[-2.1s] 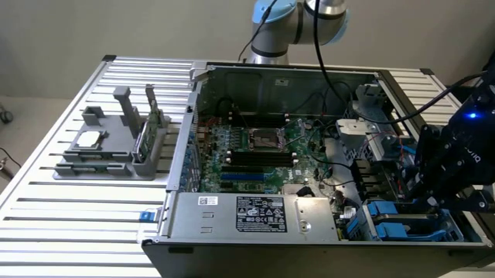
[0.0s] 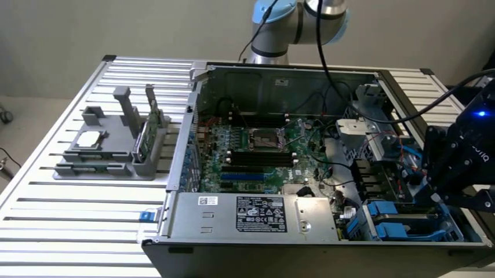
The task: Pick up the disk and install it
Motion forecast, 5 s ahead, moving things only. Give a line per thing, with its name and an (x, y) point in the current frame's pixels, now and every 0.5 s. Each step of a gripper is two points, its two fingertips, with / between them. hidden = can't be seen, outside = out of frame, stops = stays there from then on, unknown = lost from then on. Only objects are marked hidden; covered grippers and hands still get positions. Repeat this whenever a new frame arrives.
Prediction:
gripper: (426, 207)/(426, 207) (427, 206)/(427, 206) (426, 206)/(426, 205) (424, 205)/(424, 205) (423, 206)/(423, 205) (427, 203)/(427, 202) (425, 200)/(425, 200) (411, 200)/(410, 199) (400, 199)/(400, 199) stops

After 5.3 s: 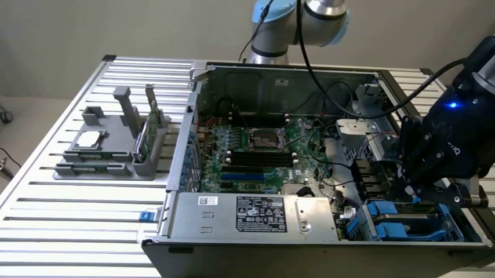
gripper: (400, 199)/(400, 199) (400, 197)/(400, 196) (402, 188)/(402, 187) (410, 182)/(409, 181) (417, 184)/(413, 178) (420, 183)/(417, 177) (421, 183)/(418, 177) (423, 185)/(417, 175) (421, 188)/(415, 177) stops

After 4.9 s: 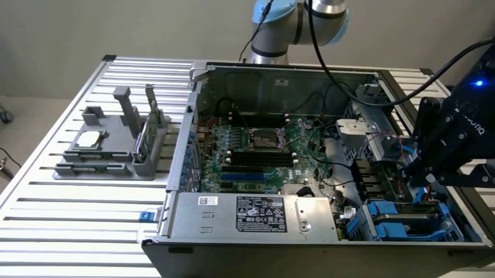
gripper: (421, 190)/(415, 179) (418, 187)/(416, 183) (417, 189)/(415, 184) (417, 194)/(415, 189) (415, 199)/(412, 195) (413, 202)/(411, 198) (414, 203)/(412, 199) (414, 205)/(412, 201) (414, 207)/(411, 202) stops

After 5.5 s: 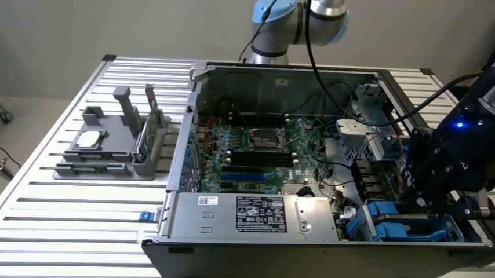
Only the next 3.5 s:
gripper: (412, 210)/(410, 206) (413, 211)/(410, 207) (413, 212)/(410, 206) (417, 211)/(412, 202) (422, 205)/(416, 195) (411, 202)/(406, 192) (396, 200)/(391, 190) (382, 193)/(382, 193)

